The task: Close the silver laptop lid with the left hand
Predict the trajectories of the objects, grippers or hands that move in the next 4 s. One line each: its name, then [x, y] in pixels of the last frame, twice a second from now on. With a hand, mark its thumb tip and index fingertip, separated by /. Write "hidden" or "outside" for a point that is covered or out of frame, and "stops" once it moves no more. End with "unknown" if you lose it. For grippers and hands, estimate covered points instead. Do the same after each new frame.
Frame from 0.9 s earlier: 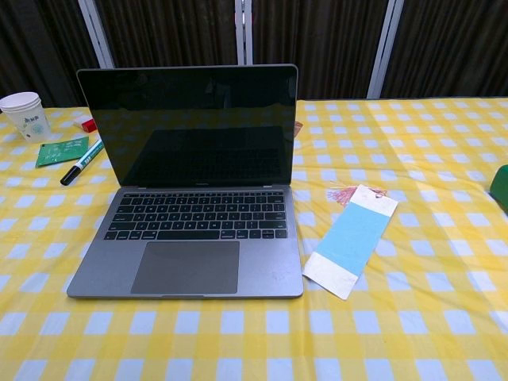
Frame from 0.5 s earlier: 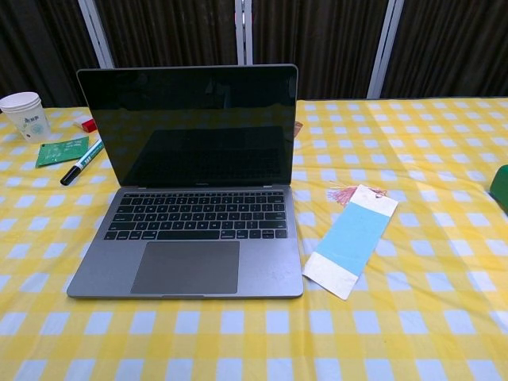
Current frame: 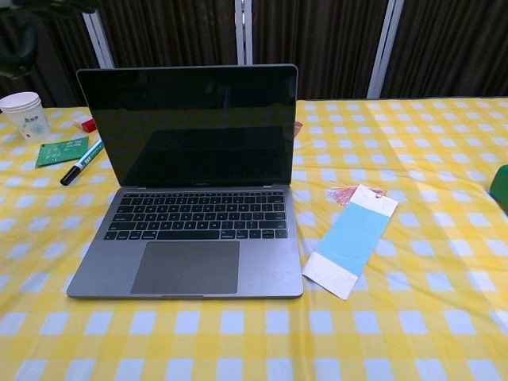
silver laptop: [193, 182] [193, 182] [191, 186] [188, 197] [187, 228] [187, 242] [189, 243] stops
left robot hand: [30, 27]/[95, 7] [125, 26]/[172, 29] [140, 54]/[176, 78] [126, 69]/[168, 102] [128, 119]/[172, 162] [143, 190]/[183, 229] [151, 227]/[190, 260] [144, 222]/[184, 233] [119, 164]/[164, 100]

